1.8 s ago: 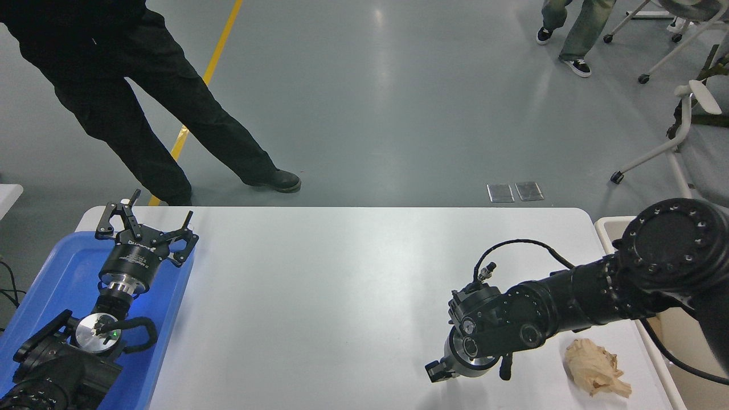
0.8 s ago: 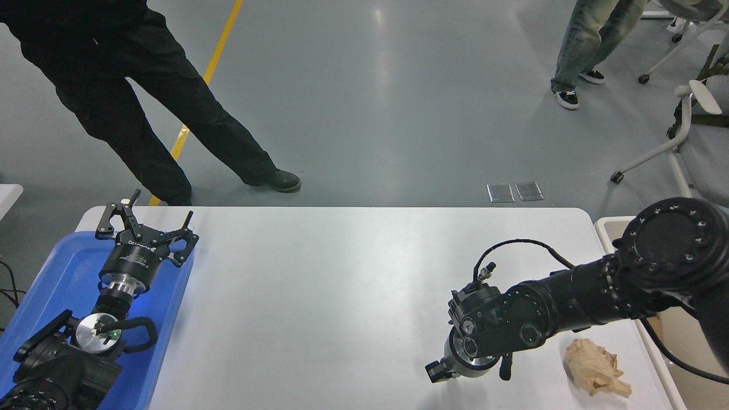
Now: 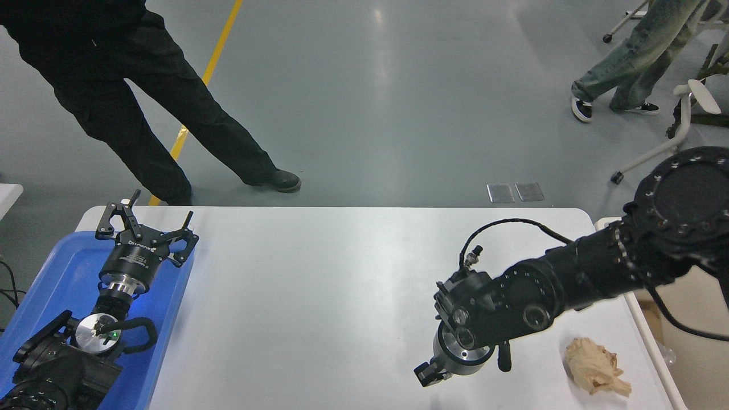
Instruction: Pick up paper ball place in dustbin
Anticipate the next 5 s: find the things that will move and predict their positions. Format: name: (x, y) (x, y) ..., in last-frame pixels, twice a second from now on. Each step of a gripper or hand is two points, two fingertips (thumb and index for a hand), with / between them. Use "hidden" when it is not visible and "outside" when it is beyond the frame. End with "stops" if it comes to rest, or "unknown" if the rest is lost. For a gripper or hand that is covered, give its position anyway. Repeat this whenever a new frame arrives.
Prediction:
crumpled brown paper ball: (596, 368) (596, 368) (596, 368) (596, 368) (596, 368) (596, 368) (596, 368) (602, 374) (612, 381) (616, 382) (607, 372)
robot's right gripper: (450, 373)/(450, 373) (419, 335)/(472, 318) (439, 249)/(503, 241) (557, 206)/(626, 218) (612, 232)/(685, 245) (612, 299)/(679, 314) (582, 347)/(638, 359) (578, 358)/(629, 371) (601, 378)/(601, 378) (606, 375)/(606, 375) (598, 369)/(598, 369)

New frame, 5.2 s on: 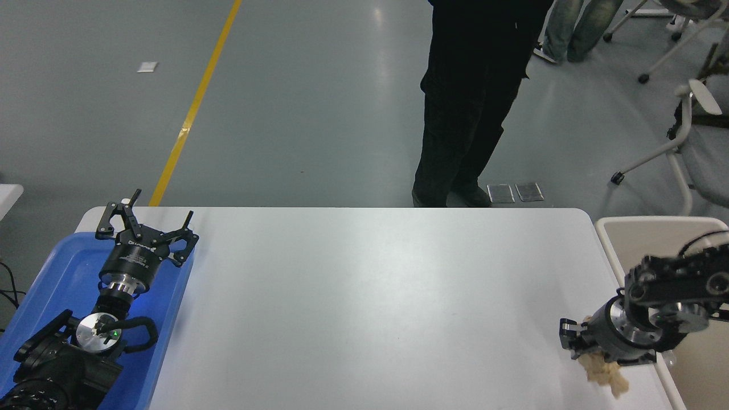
crumpled brown paper ball: (601, 366) (581, 315) (585, 271) (596, 257) (656, 237) (701, 244) (714, 275) hidden hidden hidden hidden
human hand on the left: outside outside outside outside outside outside outside outside (464, 82)/(453, 90) (490, 87)/(485, 89) (518, 119)/(512, 126)
robot's right gripper: (588, 361)/(588, 361) (559, 309)/(559, 309) (560, 262)/(560, 262) (572, 247)/(572, 247) (640, 222)/(640, 222) (688, 230)/(688, 230) (708, 266)/(708, 266) (726, 298)/outside (714, 281)/outside (687, 269)/(728, 299) (645, 235)/(698, 259)

